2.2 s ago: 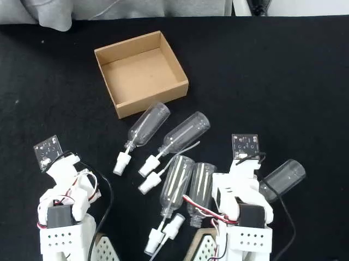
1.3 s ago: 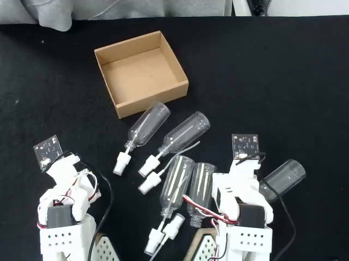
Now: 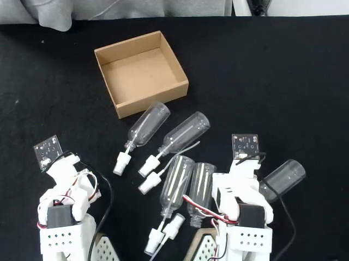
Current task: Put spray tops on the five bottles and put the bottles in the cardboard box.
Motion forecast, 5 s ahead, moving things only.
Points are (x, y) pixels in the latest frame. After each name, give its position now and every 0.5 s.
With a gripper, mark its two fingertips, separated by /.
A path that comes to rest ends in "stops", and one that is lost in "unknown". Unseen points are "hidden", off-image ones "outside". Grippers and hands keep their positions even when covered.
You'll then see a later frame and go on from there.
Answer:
right gripper: (236, 188)/(242, 188) (236, 188)/(242, 188) (236, 184)/(243, 184) (245, 181)/(251, 180) (253, 180)/(260, 177) (257, 184)/(269, 178) (264, 185)/(282, 175) (271, 187)/(292, 172) (270, 195)/(290, 177) (269, 199)/(289, 181) (270, 199)/(289, 181)

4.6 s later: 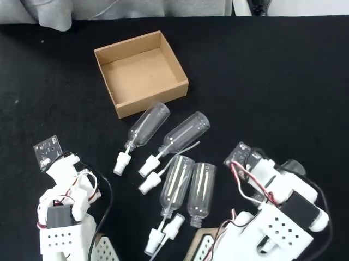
clear plastic bottle: (280, 181) (280, 181) (280, 181) (279, 181) (276, 180) (269, 171) (265, 162) (264, 161) stops
right gripper: (269, 199)/(288, 181) (271, 199)/(289, 181) (273, 197)/(291, 180) (277, 191)/(296, 176) (275, 189)/(294, 174) (262, 181)/(282, 166) (254, 172)/(275, 158) (254, 169)/(275, 155) (254, 166)/(275, 152) (253, 168)/(272, 152) (251, 170)/(270, 153)

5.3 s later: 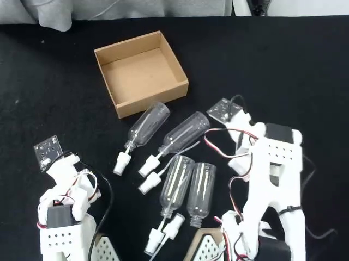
clear plastic bottle: (262, 164) (263, 169) (263, 170) (263, 172) (263, 175) (263, 175) (266, 176) (274, 177) (277, 173) (267, 167) (255, 163)
right gripper: (250, 172)/(268, 153) (255, 178)/(270, 158) (257, 181)/(269, 159) (259, 184)/(267, 161) (260, 186)/(266, 163) (260, 187)/(266, 164) (262, 188)/(269, 165) (268, 187)/(279, 167) (270, 182)/(285, 163) (259, 175)/(275, 158) (246, 171)/(264, 155)

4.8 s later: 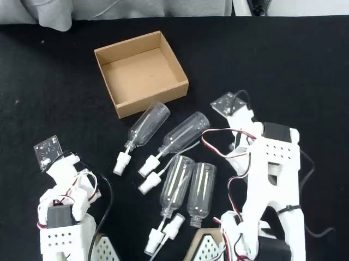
clear plastic bottle: (257, 163) (253, 164) (251, 163) (243, 158) (231, 146) (227, 136) (222, 136) (217, 141) (214, 142) (213, 140) (212, 138)
left gripper: (86, 185)/(80, 188) (86, 185)/(80, 188) (86, 185)/(80, 188) (86, 185)/(80, 188) (86, 185)/(80, 188) (86, 186)/(80, 188) (86, 186)/(80, 189) (86, 187)/(80, 189) (88, 186)/(82, 189) (90, 175)/(84, 177) (91, 159)/(85, 160)
right gripper: (248, 171)/(265, 154) (244, 171)/(263, 156) (241, 168)/(262, 156) (232, 162)/(255, 151) (220, 152)/(242, 141) (216, 141)/(239, 130) (210, 141)/(234, 131) (205, 145)/(229, 136) (202, 144)/(226, 137) (200, 142)/(225, 135) (199, 140)/(224, 134)

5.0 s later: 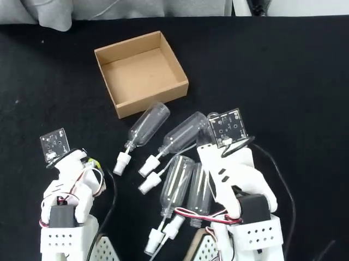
clear plastic bottle: (212, 138) (212, 137) (211, 137) (211, 136) (211, 136) (217, 135) (229, 133) (239, 131) (240, 130) (250, 129) (257, 128)
left gripper: (91, 159)/(85, 160) (87, 144)/(81, 147) (85, 141)/(80, 143) (95, 143)/(89, 145) (104, 155)/(97, 156) (122, 170)/(113, 170) (146, 191)/(134, 189) (165, 213)/(151, 207) (174, 226)/(159, 219) (176, 230)/(162, 222) (176, 229)/(162, 221)
right gripper: (199, 140)/(224, 134) (199, 139)/(224, 133) (199, 137)/(224, 132) (199, 135)/(224, 130) (199, 134)/(224, 130) (206, 132)/(231, 129) (217, 128)/(242, 129) (227, 125)/(252, 128) (228, 125)/(254, 128) (238, 122)/(263, 128) (245, 120)/(270, 128)

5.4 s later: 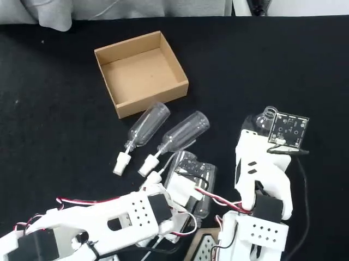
white spray top with tube: (165, 232) (165, 232) (165, 233) (165, 232) (159, 228) hidden hidden hidden (150, 225) (150, 202) (151, 188)
left gripper: (176, 228)/(161, 220) (175, 228)/(162, 220) (174, 228)/(162, 220) (173, 228)/(161, 220) (171, 224)/(159, 216) (170, 228)/(161, 221) (170, 229)/(161, 222) (168, 220)/(157, 214) (165, 208)/(154, 203) (163, 187)/(151, 183) (162, 175)/(149, 172)

